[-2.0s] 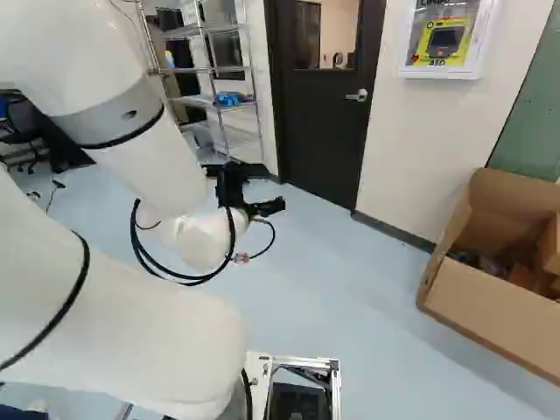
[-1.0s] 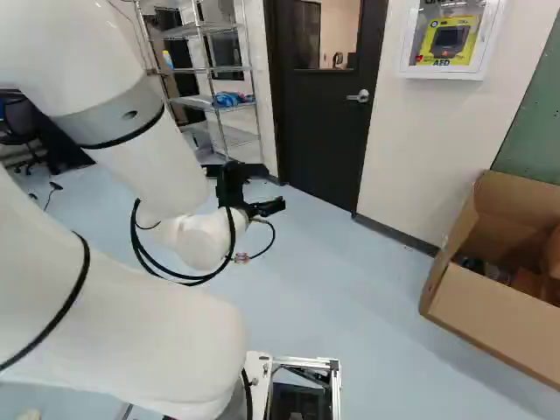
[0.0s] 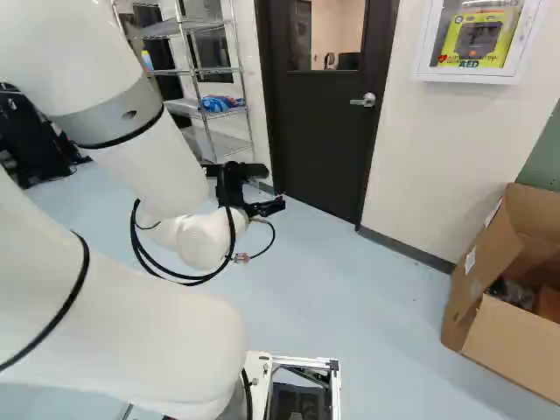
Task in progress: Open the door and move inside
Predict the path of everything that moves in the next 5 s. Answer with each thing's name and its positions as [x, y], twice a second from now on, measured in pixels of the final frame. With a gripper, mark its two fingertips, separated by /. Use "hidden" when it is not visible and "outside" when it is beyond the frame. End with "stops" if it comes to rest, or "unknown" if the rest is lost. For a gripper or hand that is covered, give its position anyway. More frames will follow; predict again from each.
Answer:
black door with window: [321, 101] [297, 104] [271, 108] [257, 112] [246, 116] [243, 121] [242, 126] [242, 130] stops
black robot gripper: [282, 199]/[284, 206] [281, 199]/[284, 205] [281, 199]/[283, 205] [281, 199]/[283, 205] [281, 199]/[283, 205] [281, 199]/[283, 205] [281, 199]/[283, 205] [281, 199]/[283, 205] [281, 193]/[284, 199] [282, 186]/[284, 192] [282, 170]/[284, 176]

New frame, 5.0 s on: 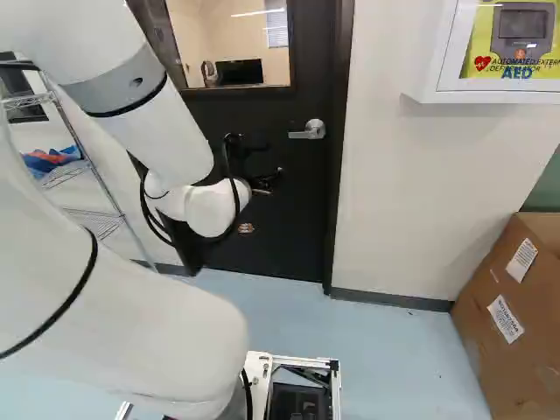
black robot gripper: [282, 170]/[284, 176] [283, 155]/[285, 160] [286, 139]/[289, 145] [290, 124]/[292, 129] [292, 117]/[295, 122] [296, 122]/[299, 128] [298, 131]/[301, 136] [299, 141]/[302, 146] [299, 146]/[301, 151] [298, 142]/[301, 147] [298, 136]/[301, 141]

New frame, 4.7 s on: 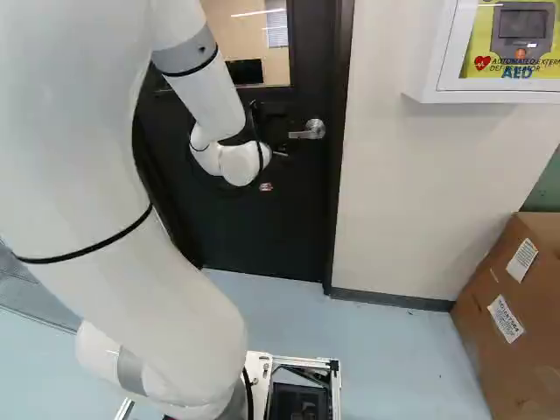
black robot gripper: [297, 141]/[300, 146] [299, 132]/[302, 137] [301, 123]/[303, 129] [303, 121]/[306, 127] [304, 125]/[307, 130] [304, 134]/[307, 139] [305, 144]/[308, 149] [308, 150]/[311, 156] [314, 154]/[316, 159] [316, 155]/[318, 159] [312, 153]/[314, 157]

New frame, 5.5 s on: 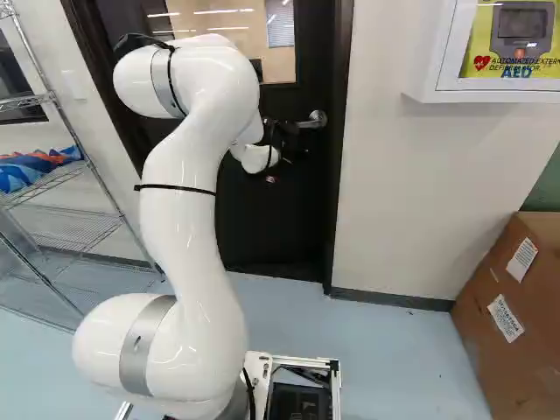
black robot gripper: [307, 150]/[309, 154] [305, 148]/[307, 152] [304, 146]/[305, 150] [303, 145]/[304, 149] [303, 146]/[304, 150] [302, 149]/[303, 153] [300, 152]/[302, 156] [298, 155]/[300, 159] [294, 157]/[296, 162] [290, 159]/[292, 164] [284, 161]/[286, 167]

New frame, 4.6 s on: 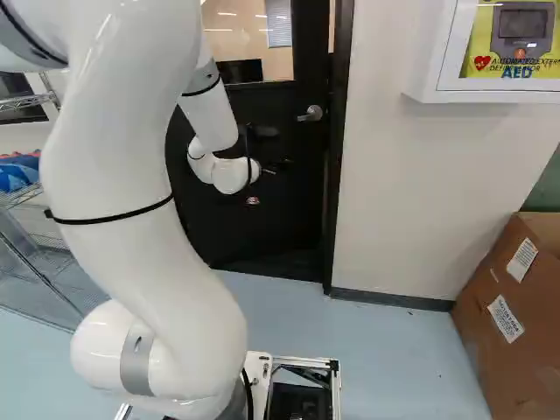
black door with window: [242, 123] [242, 123] [242, 123] [242, 123] [242, 123] [239, 124] [236, 126] [233, 129] [230, 132] [223, 136] [215, 140]
black robot gripper: [289, 159]/[291, 165] [283, 162]/[285, 167] [277, 165]/[280, 171] [276, 171]/[279, 177] [275, 176]/[278, 182] stops

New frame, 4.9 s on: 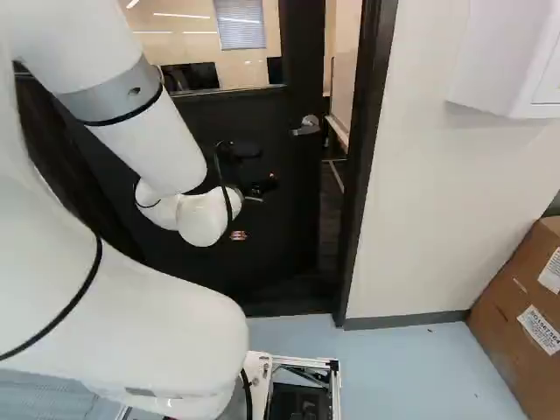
black door with window: [215, 139] [216, 142] [217, 145] [217, 148] [217, 148] [217, 148] [215, 146] [209, 143] [204, 140] [197, 138] [189, 135]
black robot gripper: [275, 177]/[277, 183] [274, 177]/[277, 183] [274, 177]/[277, 183] [274, 176]/[276, 183] [272, 174]/[275, 181] [269, 172]/[271, 178] [265, 171]/[268, 177] [261, 168]/[263, 173] [256, 165]/[259, 170] [251, 161]/[253, 167] [244, 158]/[247, 163]

